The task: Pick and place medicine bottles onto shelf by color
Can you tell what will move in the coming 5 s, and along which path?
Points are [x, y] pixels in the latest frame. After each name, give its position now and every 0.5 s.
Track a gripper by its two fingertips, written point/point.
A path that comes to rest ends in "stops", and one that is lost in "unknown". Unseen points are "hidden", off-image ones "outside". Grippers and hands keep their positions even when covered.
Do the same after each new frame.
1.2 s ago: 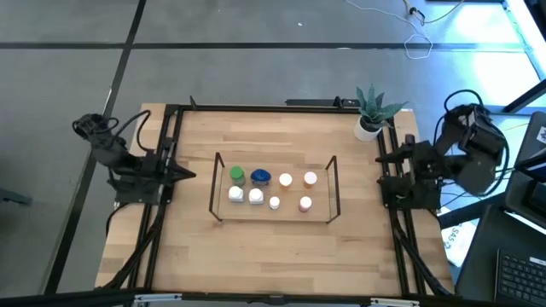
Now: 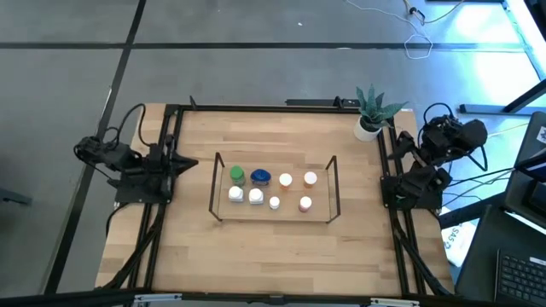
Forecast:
robot's left gripper: [198, 162]/[198, 162] [210, 172]/[210, 172] [214, 178]/[214, 178] stops
robot's right gripper: [400, 177]/[387, 160] [385, 200]/[373, 181] [368, 217]/[358, 199] [357, 209]/[353, 190] stops

